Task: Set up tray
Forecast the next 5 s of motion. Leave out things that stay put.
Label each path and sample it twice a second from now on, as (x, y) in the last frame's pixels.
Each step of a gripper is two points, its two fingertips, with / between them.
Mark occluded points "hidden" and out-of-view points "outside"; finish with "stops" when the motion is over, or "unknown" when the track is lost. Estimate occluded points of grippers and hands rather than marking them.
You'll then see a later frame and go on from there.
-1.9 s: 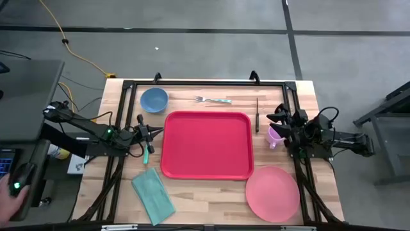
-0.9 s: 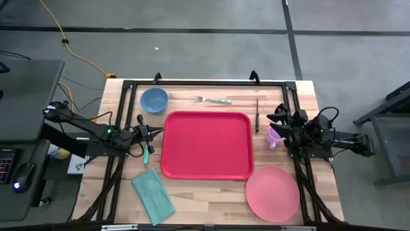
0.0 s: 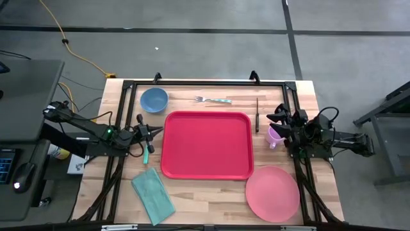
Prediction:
robot's left gripper: (163, 128)/(164, 129) (162, 124)/(163, 126) (153, 112)/(154, 115) stops
robot's right gripper: (271, 122)/(269, 115) (274, 119)/(271, 113) (285, 112)/(283, 105) (308, 78)/(311, 70) (280, 77)/(285, 71) (272, 91)/(278, 88) (281, 133)/(286, 132) (272, 153)/(275, 152) (267, 171)/(269, 171) (279, 181)/(280, 180) (271, 176)/(278, 174)

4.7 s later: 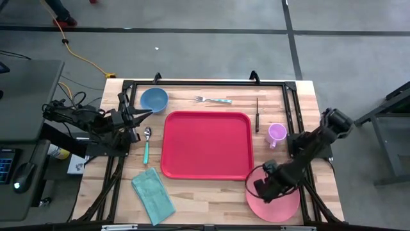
robot's left gripper: (152, 110)/(153, 113) (152, 111)/(153, 113) (152, 111)/(153, 114) (152, 111)/(153, 114) (153, 113)/(153, 115) (153, 113)/(153, 115) (153, 113)/(153, 116) (153, 113)/(154, 116) (153, 113)/(154, 116) (155, 119)/(155, 122) (155, 122)/(156, 125)
robot's right gripper: (272, 185)/(276, 184) (272, 168)/(279, 166) (269, 158)/(276, 157) (267, 148)/(273, 147) (263, 148)/(269, 147) (265, 147)/(269, 147) (265, 143)/(268, 143) (261, 140)/(265, 140) (250, 133)/(254, 131) (262, 142)/(263, 138) (266, 130)/(266, 126)

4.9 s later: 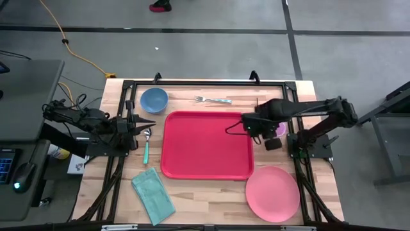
purple mug: (276, 131) (276, 131) (275, 131) (275, 131) (275, 131) (275, 131) (275, 131) (275, 131) (273, 131) (273, 131) (265, 125)
robot's right gripper: (266, 131)/(265, 126) (267, 131)/(270, 127) (265, 125)/(270, 123) (267, 123)/(272, 122) (266, 122)/(271, 122) (264, 124)/(269, 123) (266, 125)/(271, 125) (266, 127)/(271, 127) (263, 131)/(268, 131) (265, 130)/(265, 130) (260, 121)/(260, 121)

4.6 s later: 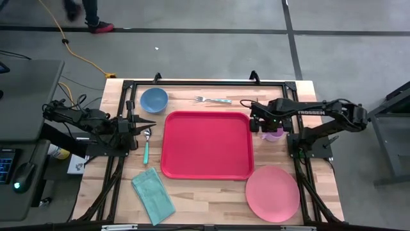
purple mug: (273, 132) (263, 123) (253, 114) (243, 105) (241, 115) (238, 124) stops
robot's right gripper: (265, 130)/(265, 130) (255, 116)/(255, 116) (247, 105)/(247, 105) (239, 111)/(239, 111) (234, 122)/(234, 122) (234, 130)/(234, 130) (234, 127)/(234, 127) (234, 127)/(234, 127) (232, 127)/(232, 127) (231, 128)/(232, 128) (230, 130)/(234, 125)

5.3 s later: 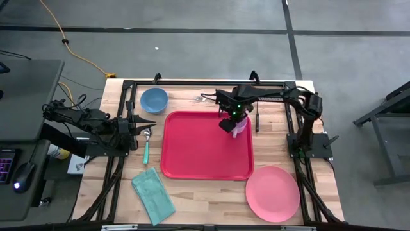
robot's left gripper: (156, 122)/(156, 125) (156, 123)/(156, 125) (156, 124)/(156, 127) (156, 125)/(156, 127) (156, 125)/(156, 127) (156, 125)/(156, 127) (156, 125)/(156, 127) (156, 125)/(156, 128) (156, 126)/(156, 128) (156, 131)/(156, 133) (153, 143)/(152, 145)
robot's right gripper: (230, 127)/(235, 122) (239, 121)/(244, 117) (260, 143)/(266, 139) (250, 171)/(257, 167) (251, 199)/(259, 194) (242, 209)/(250, 205) (240, 204)/(249, 201) (248, 199)/(256, 196) (267, 179)/(276, 176) (270, 172)/(278, 171) (286, 163)/(293, 162)

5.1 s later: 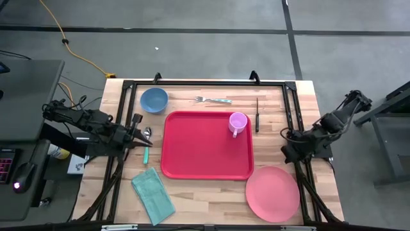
pink plate: (272, 194) (272, 194) (272, 194) (272, 194) (272, 195) (268, 199) (267, 200) (265, 201) (264, 202) stops
robot's right gripper: (285, 162)/(290, 161) (268, 168)/(273, 168) (265, 166)/(271, 166) (267, 164)/(274, 164) (269, 170)/(275, 169) (271, 176)/(276, 175) (272, 175)/(278, 174) (267, 178)/(272, 177) (267, 179)/(272, 178) stops

